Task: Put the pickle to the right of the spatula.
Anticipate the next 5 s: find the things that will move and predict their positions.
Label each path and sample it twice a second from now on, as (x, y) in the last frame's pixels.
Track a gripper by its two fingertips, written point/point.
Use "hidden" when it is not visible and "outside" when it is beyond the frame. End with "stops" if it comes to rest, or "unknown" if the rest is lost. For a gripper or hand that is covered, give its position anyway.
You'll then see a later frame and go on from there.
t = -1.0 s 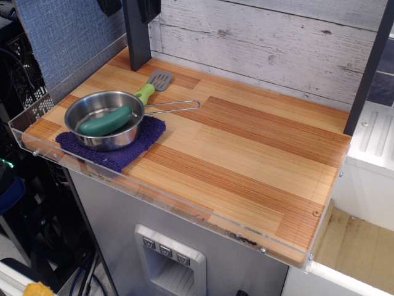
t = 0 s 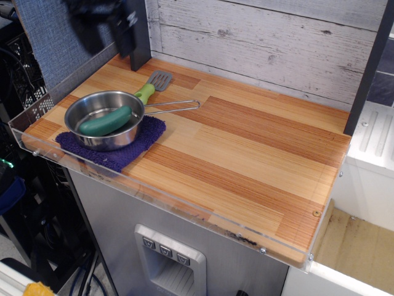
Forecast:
green toy pickle: (106, 123) (106, 123) (106, 123) (106, 123) (107, 102) (109, 76) (111, 49) (135, 55) (151, 87) (147, 98) (149, 97)
black robot gripper: (95, 52)/(126, 56) (76, 76)/(110, 83) (73, 90)/(108, 100) (77, 107)/(110, 119) (83, 96)/(113, 106) (89, 77)/(115, 84) (95, 58)/(117, 62) (125, 67)/(144, 71) (142, 97)/(161, 102) (133, 104)/(151, 109) (117, 80)/(142, 86)

